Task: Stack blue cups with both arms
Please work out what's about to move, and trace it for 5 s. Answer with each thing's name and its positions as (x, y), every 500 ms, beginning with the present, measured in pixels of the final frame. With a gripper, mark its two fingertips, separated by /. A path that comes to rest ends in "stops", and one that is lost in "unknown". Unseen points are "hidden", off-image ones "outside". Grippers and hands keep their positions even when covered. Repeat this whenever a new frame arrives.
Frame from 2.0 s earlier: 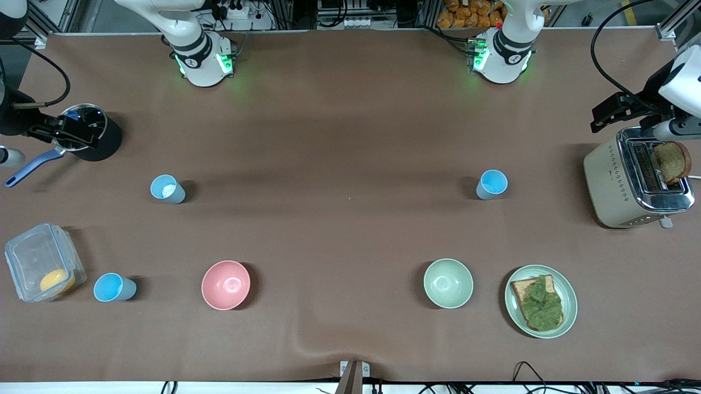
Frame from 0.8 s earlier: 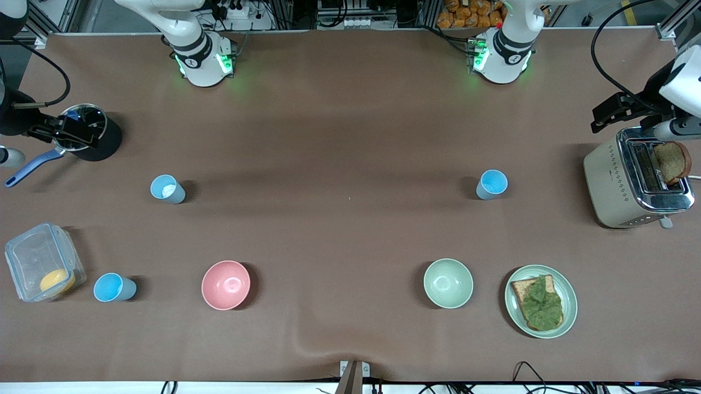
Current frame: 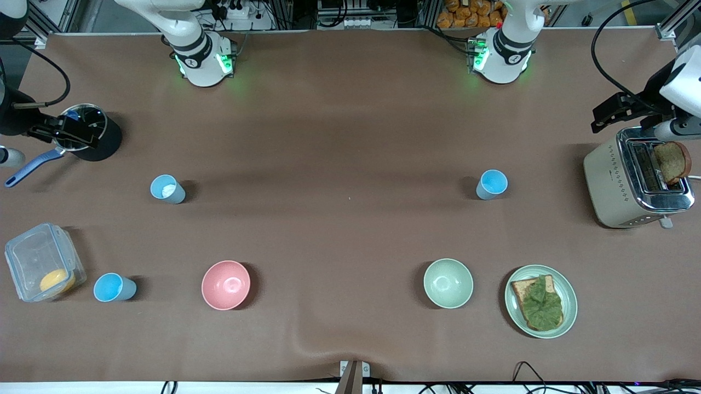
robot's left gripper: (595, 130)/(640, 127) (595, 130)/(640, 127) (595, 130)/(640, 127) (595, 130)/(640, 127) (596, 130)/(642, 127) (597, 130)/(642, 127) (596, 130)/(642, 127) (596, 134)/(642, 132) (583, 153)/(626, 152) (543, 180)/(583, 182) (518, 181)/(554, 183)
robot's right gripper: (54, 139)/(95, 144) (54, 139)/(95, 144) (53, 140)/(95, 144) (53, 140)/(95, 144) (53, 140)/(95, 144) (54, 139)/(95, 144) (86, 163)/(122, 168) (100, 186)/(130, 187) (124, 191)/(152, 190) (138, 192)/(161, 191) (156, 185)/(157, 185)

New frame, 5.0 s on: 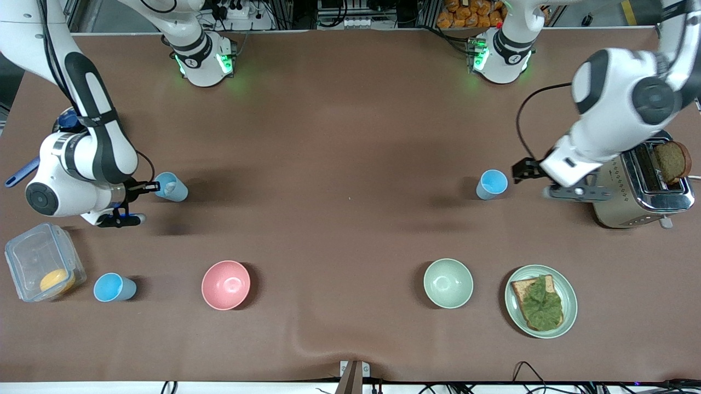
pale blue cup: (171, 187) (213, 187) (299, 182) (362, 184) (379, 189) stops
bright blue cup: (492, 184) (492, 184) (491, 185) (490, 185) (490, 186) (491, 188) (481, 188) (442, 186) (394, 184) (378, 186) (377, 189)
robot's left gripper: (516, 181)/(551, 183) (480, 180)/(512, 180) (471, 185)/(501, 185) (468, 187)/(497, 187) (466, 188)/(491, 188) (477, 188)/(481, 188) (484, 188)/(485, 188) (411, 168)/(412, 168) (374, 162)/(375, 162) (372, 177)/(374, 177) (368, 178)/(370, 179)
robot's right gripper: (156, 185)/(157, 185) (200, 184)/(201, 184) (290, 176)/(290, 176) (356, 178)/(356, 178) (369, 182)/(371, 182) (363, 184)/(386, 187) (284, 187)/(315, 192) (160, 201)/(193, 203) (99, 202)/(136, 203) (47, 167)/(89, 172) (48, 156)/(87, 160)

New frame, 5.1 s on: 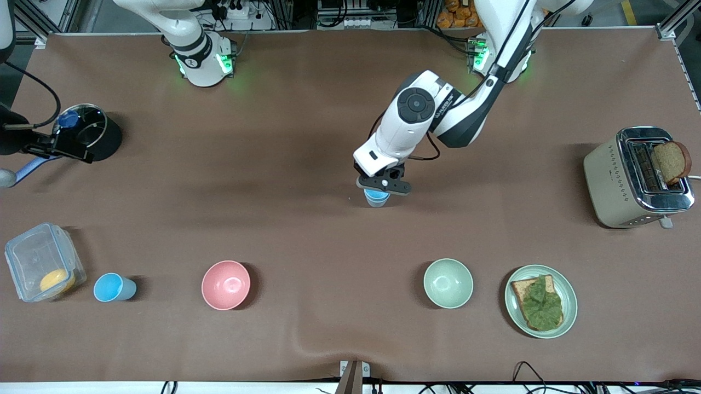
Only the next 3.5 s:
robot's left gripper: (368, 179)/(372, 180) (375, 191)/(390, 193) (474, 209)/(508, 211) (559, 160)/(597, 157) (591, 127)/(633, 122) (588, 163)/(629, 159) (596, 168)/(637, 163) (600, 168)/(644, 162)

